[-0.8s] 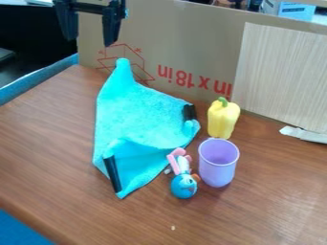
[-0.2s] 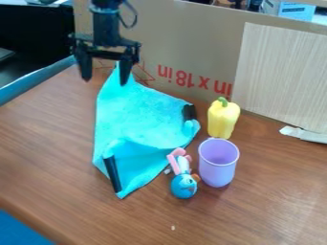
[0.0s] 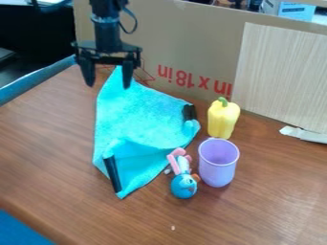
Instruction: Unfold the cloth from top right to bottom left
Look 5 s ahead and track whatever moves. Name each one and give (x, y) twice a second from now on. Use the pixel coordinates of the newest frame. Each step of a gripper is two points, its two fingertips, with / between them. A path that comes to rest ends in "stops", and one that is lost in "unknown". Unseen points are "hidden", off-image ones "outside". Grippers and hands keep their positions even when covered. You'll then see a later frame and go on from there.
turquoise cloth with black tape: (139, 130) (139, 130) (139, 130) (139, 130) (139, 130) (138, 130) (137, 130) (137, 131) (135, 131) (120, 134) (105, 135)
black robot gripper: (90, 86)/(126, 89) (120, 97)/(155, 95) (145, 104)/(178, 101) (163, 108)/(196, 104) (172, 113)/(197, 110) (180, 118)/(193, 117) (185, 122)/(191, 121) (170, 94)/(175, 92) (121, 99)/(127, 96) (78, 100)/(85, 97) (42, 106)/(49, 102)

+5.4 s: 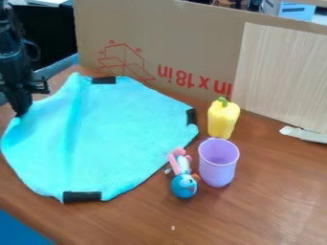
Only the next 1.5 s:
turquoise cloth with black tape: (95, 136) (85, 136) (75, 136) (67, 137)
black robot gripper: (20, 116)/(27, 112) (3, 113)/(9, 110) (0, 115)/(3, 110) (0, 118)/(0, 110)

